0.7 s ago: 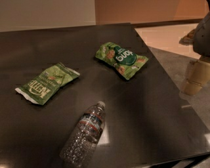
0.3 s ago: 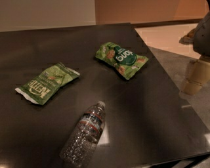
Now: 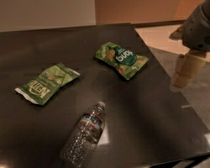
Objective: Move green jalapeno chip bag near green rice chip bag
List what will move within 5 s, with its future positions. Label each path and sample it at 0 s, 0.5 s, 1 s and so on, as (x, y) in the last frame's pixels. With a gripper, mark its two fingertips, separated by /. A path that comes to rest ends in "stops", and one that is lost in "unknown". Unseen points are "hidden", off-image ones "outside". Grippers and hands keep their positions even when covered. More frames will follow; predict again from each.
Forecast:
green Kettle jalapeno chip bag: (48, 83) (48, 83) (48, 83) (48, 83) (48, 83) (48, 83) (48, 83) (48, 83) (48, 83) (48, 83) (51, 80)
robot gripper: (175, 89)/(171, 37) (152, 79)/(146, 30) (129, 71)/(121, 27) (107, 70)/(98, 28) (91, 73)/(79, 33) (79, 77)/(64, 41) (70, 83)/(53, 50) (64, 87)/(47, 58) (62, 88)/(47, 63) (62, 88)/(50, 68) (64, 82)/(56, 69)

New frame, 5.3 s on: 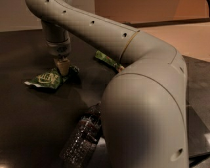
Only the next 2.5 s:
green Kettle jalapeno chip bag: (53, 77) (65, 72) (76, 66) (87, 63) (90, 63) (90, 65)
robot gripper: (65, 75)/(60, 70) (75, 69)/(71, 64) (86, 62)/(82, 57) (96, 59)/(93, 55) (100, 60)/(94, 54) (100, 62)/(94, 53)

